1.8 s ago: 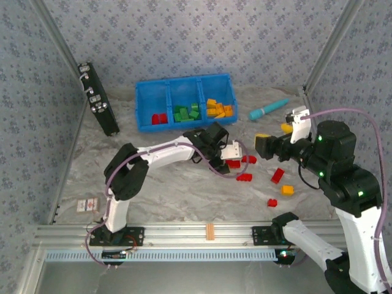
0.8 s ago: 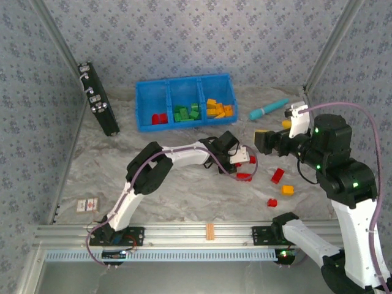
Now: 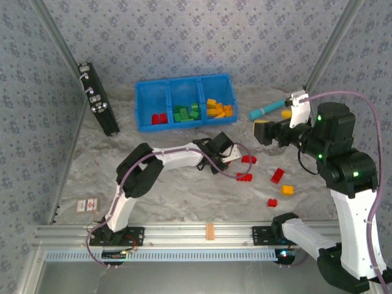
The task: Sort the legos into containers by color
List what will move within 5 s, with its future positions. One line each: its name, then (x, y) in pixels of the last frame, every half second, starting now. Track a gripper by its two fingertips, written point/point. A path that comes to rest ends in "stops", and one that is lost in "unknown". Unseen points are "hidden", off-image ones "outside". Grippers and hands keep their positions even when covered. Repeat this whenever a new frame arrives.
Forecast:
red rectangular lego brick: (227, 161) hidden hidden hidden (152, 119) stops
robot's left gripper: (221, 161)/(223, 165) (171, 112)/(175, 116) (140, 107)/(144, 108) (148, 109)/(152, 110) (146, 111)/(156, 113) (137, 88)/(150, 92) (115, 121)/(134, 128) (114, 132)/(133, 143) (115, 133)/(135, 145) (120, 134)/(139, 147) (133, 137)/(149, 152)
robot's right gripper: (257, 122)/(282, 114) (255, 121)/(280, 113) (253, 119)/(277, 112) (263, 135)/(283, 141) (264, 143)/(280, 153) (251, 140)/(268, 138) (245, 149)/(254, 129) (252, 170)/(256, 154) (249, 161)/(252, 148) (249, 163)/(252, 154) (250, 160)/(251, 156)

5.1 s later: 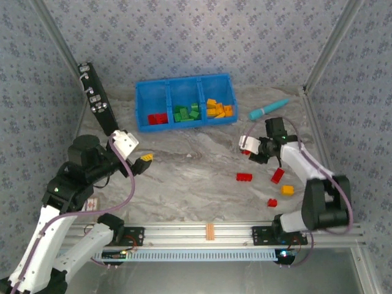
red rounded lego brick: (247, 152) (209, 152) (195, 147) (190, 145) (189, 145) hidden hidden hidden (155, 112) stops
robot's left gripper: (137, 137)/(152, 154) (171, 132)/(178, 153) (189, 135)/(191, 154) (193, 138)/(194, 151) (194, 141)/(194, 147) (173, 109)/(175, 112) (149, 93)/(152, 94) (151, 100)/(154, 100) (148, 104)/(158, 106) (140, 79)/(154, 82) (114, 71)/(136, 78)
robot's right gripper: (250, 156)/(251, 151) (215, 155)/(216, 149) (197, 152)/(199, 146) (193, 151)/(195, 145) (194, 152)/(196, 144) (216, 155)/(232, 127) (266, 126)/(296, 121) (267, 148)/(284, 159) (272, 166)/(287, 180) (274, 170)/(289, 182) (273, 172)/(280, 176)

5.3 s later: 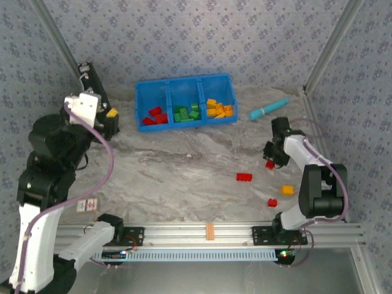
red rectangular lego brick: (271, 162) hidden hidden hidden hidden (151, 118) stops
long red lego brick: (244, 177) (244, 177) (244, 177) (244, 177) (244, 177) (244, 177) (244, 177) (245, 177) (247, 168) (250, 154) (253, 149)
robot's left gripper: (88, 102)/(114, 109) (92, 127)/(116, 133) (90, 128)/(115, 133) (88, 133)/(113, 136) (98, 133)/(121, 138) (167, 142)/(177, 159) (223, 162)/(225, 178) (240, 172)/(241, 186) (241, 174)/(242, 180) (236, 174)/(236, 174) (246, 143)/(251, 154)
robot's right gripper: (268, 159)/(274, 161) (211, 102)/(218, 101) (169, 103)/(174, 99) (153, 102)/(158, 98) (152, 105)/(162, 98) (237, 96)/(254, 94) (270, 168)/(287, 174) (272, 187)/(289, 197) (273, 189)/(291, 200) (271, 188)/(290, 199) (271, 187)/(290, 200)

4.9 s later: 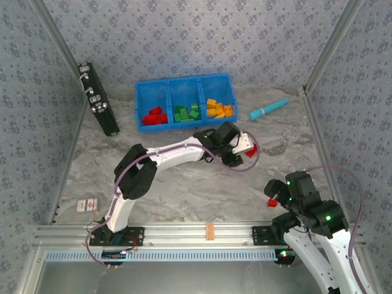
long red lego brick: (252, 150) (256, 147) hidden hidden (191, 88) (162, 88) (159, 93) (160, 97) hidden hidden (163, 110)
small red lego brick: (272, 203) (272, 203) (272, 203) (272, 203) (272, 203) (272, 203) (271, 202) (271, 203) (270, 203) (265, 196) (257, 183)
robot's left gripper: (236, 150)/(240, 161) (250, 142)/(258, 153) (244, 148)/(252, 157) (245, 150)/(249, 153) (208, 104)/(213, 109) (148, 89)/(154, 92) (147, 96)/(153, 98) (155, 103)/(160, 104) (154, 106)/(163, 108) (151, 103)/(163, 106) (132, 88)/(147, 91)
robot's right gripper: (270, 187)/(289, 199) (272, 188)/(291, 201) (272, 188)/(291, 202) (272, 189)/(291, 202) (265, 185)/(286, 199) (263, 190)/(281, 200) (263, 192)/(276, 199) (262, 194)/(276, 201) (264, 199)/(277, 204) (265, 200)/(274, 203) (259, 187)/(265, 190)

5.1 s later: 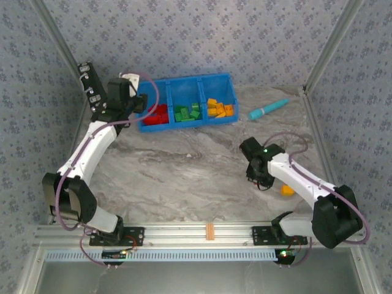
small red lego brick: (255, 180) hidden hidden hidden (159, 118) stops
robot's left gripper: (127, 94)/(142, 96) (109, 104)/(126, 104) (107, 119)/(125, 119) (104, 123)/(122, 123) (106, 125)/(124, 126) (113, 129)/(131, 131) stops
robot's right gripper: (256, 180)/(262, 182) (221, 131)/(227, 131) (170, 107)/(175, 106) (155, 112)/(161, 109) (173, 119)/(189, 109) (264, 158)/(285, 166) (270, 184)/(289, 197) (281, 189)/(292, 207) (287, 187)/(292, 207) (288, 181)/(292, 201) (286, 164)/(290, 183)

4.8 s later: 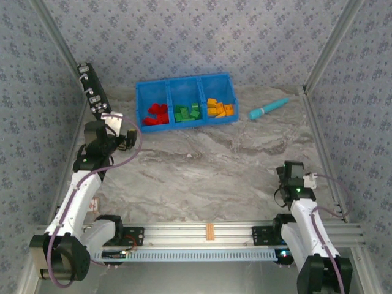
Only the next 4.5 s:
yellow square lego brick: hidden hidden hidden hidden (290, 173) (289, 170) (288, 165) (282, 151) (250, 128) (219, 106)
robot's left gripper: (111, 127)/(132, 131) (113, 126)/(133, 131) (113, 126)/(133, 131) (112, 126)/(133, 131) (112, 127)/(134, 132) (112, 126)/(134, 132) (113, 126)/(135, 132) (110, 123)/(133, 129) (108, 119)/(131, 124) (107, 119)/(131, 121)
robot's right gripper: (284, 171)/(289, 190) (287, 161)/(291, 180) (288, 160)/(289, 177) (287, 162)/(287, 179) (291, 162)/(291, 179) (289, 159)/(289, 174) (288, 163)/(289, 173) (286, 146)/(289, 152) (235, 81)/(241, 83) (210, 91)/(215, 91)

